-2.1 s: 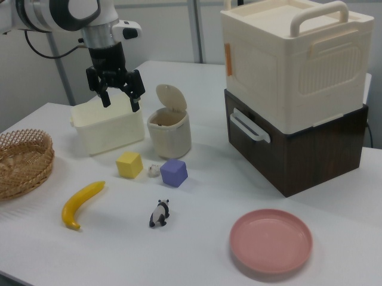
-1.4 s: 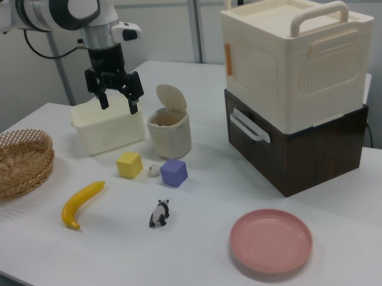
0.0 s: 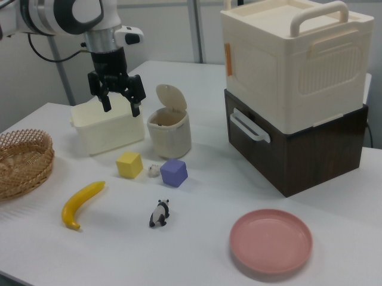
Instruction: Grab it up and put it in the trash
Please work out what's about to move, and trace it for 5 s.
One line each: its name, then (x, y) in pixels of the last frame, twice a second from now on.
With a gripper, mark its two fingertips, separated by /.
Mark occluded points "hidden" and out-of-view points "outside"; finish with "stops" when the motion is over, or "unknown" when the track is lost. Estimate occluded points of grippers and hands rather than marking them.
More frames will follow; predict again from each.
crumpled white paper ball: (154, 170) (154, 170) (154, 170) (154, 170) (154, 170) (154, 170) (154, 170) (154, 168) (148, 154) (141, 141) (129, 129)
gripper: (136, 115)/(110, 111) (140, 118)/(121, 111) (146, 136)/(137, 123) (153, 161)/(151, 146) (154, 171)/(153, 155) (156, 174)/(155, 164) (157, 174)/(156, 167) (157, 169)/(156, 162) (153, 160)/(152, 153) (146, 145)/(144, 139) (134, 125)/(126, 121)

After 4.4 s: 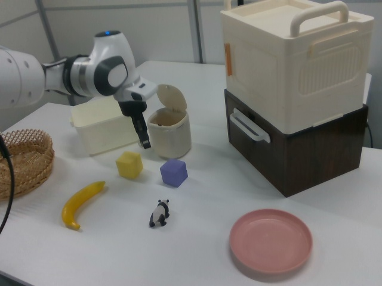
crumpled white paper ball: (143, 143) (131, 131) (119, 119) (118, 114) (127, 115) (129, 130) (124, 161) (119, 191) (117, 200) stops
gripper: (148, 148)/(146, 142) (137, 128)/(130, 124) (126, 119)/(116, 117) (125, 117)/(113, 116) (130, 117)/(118, 115) (152, 118)/(141, 117) (162, 109)/(152, 108) (164, 104)/(153, 103) (156, 113)/(141, 111) (143, 143)/(122, 140) (126, 186)/(102, 183)

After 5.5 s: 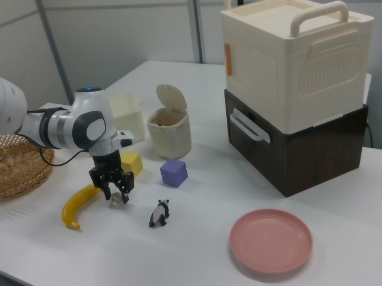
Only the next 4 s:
crumpled white paper ball: (116, 199) (121, 193) (134, 165) (146, 137) (158, 111) hidden hidden hidden hidden
gripper: (126, 201)/(108, 198) (125, 196)/(120, 195) (135, 156)/(130, 155) (156, 120)/(151, 120) (164, 113)/(157, 113) (169, 111)/(151, 110) (161, 113)/(141, 112) (139, 117)/(116, 116) (124, 123)/(100, 120)

